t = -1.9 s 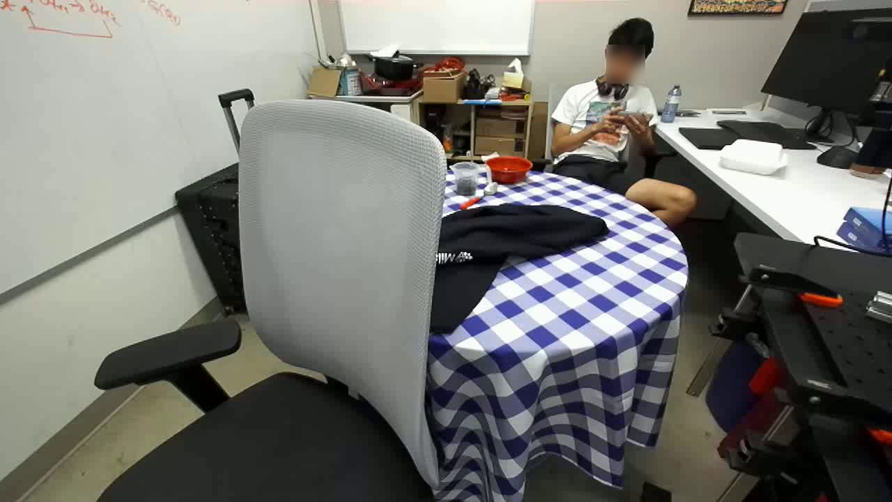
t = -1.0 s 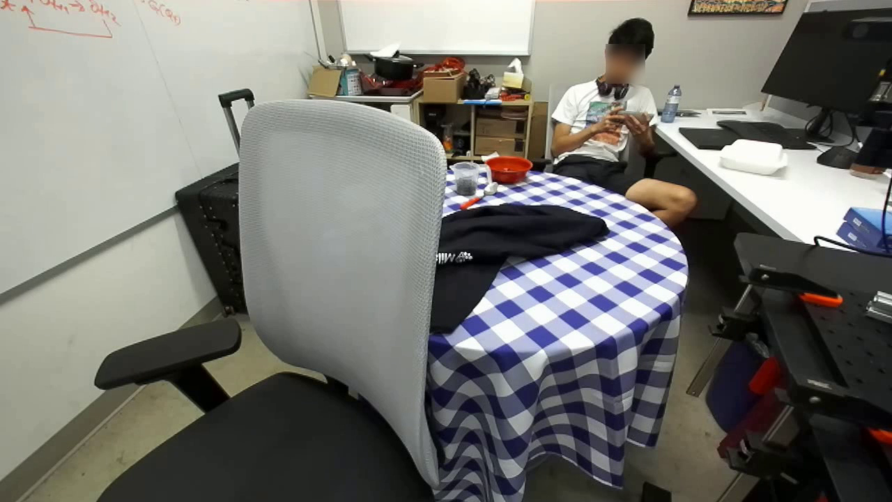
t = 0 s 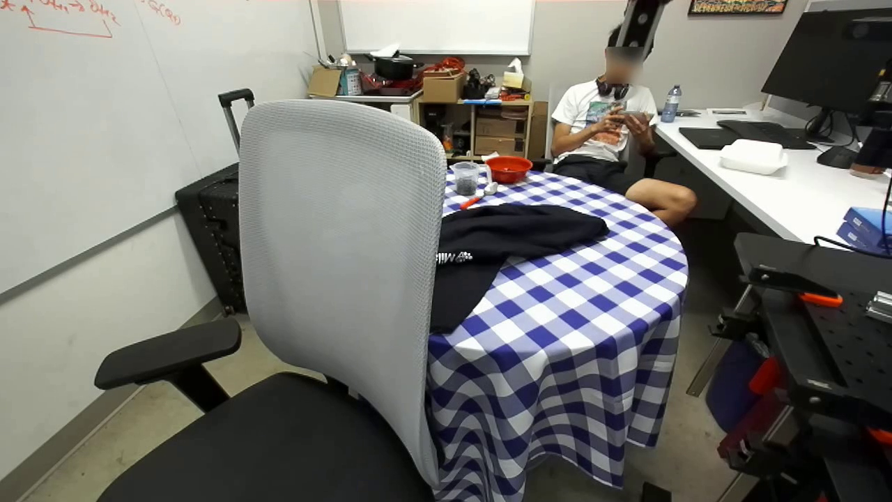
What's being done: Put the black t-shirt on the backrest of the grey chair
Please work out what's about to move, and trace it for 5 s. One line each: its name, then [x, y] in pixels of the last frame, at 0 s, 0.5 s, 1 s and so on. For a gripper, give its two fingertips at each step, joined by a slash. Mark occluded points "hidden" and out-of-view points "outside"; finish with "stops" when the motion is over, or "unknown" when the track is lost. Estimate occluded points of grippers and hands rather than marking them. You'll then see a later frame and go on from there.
gripper: [632, 18]/[623, 59] [584, 79]/[575, 129] [532, 146]/[521, 188] [486, 175]/[471, 213] [469, 212]/[453, 247] [464, 230]/[446, 263] [466, 248]/[447, 279] [455, 261]/[440, 285] [445, 270]/[441, 276] [440, 273]/[439, 275] [432, 264]/[430, 265]

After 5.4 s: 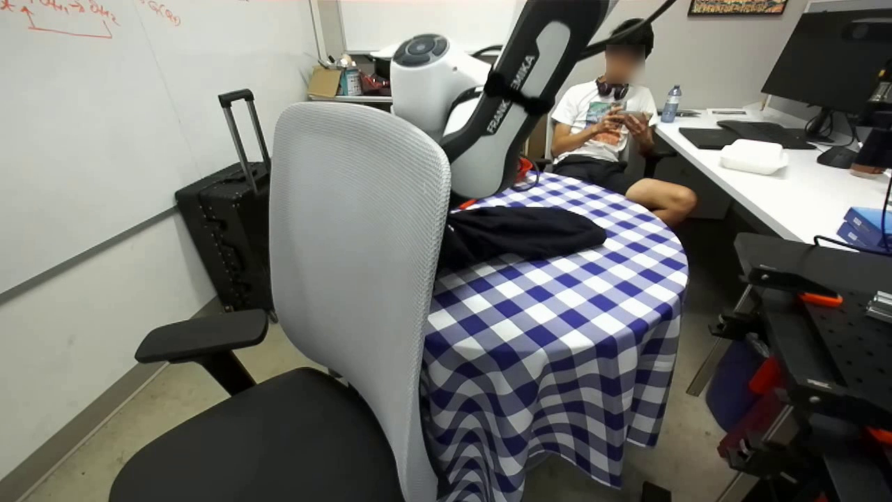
black t-shirt: [474, 237] [470, 211] [442, 163] [403, 123] [357, 112] [310, 107] [336, 159] [346, 183] [367, 220] stops
gripper: [436, 221]/[434, 223] [454, 152]/[451, 153] [426, 26]/[422, 27] outside outside outside [271, 104]/[266, 106] [311, 152]/[277, 175] [319, 85]/[257, 117] [384, 63]/[342, 91] [480, 65]/[447, 89]

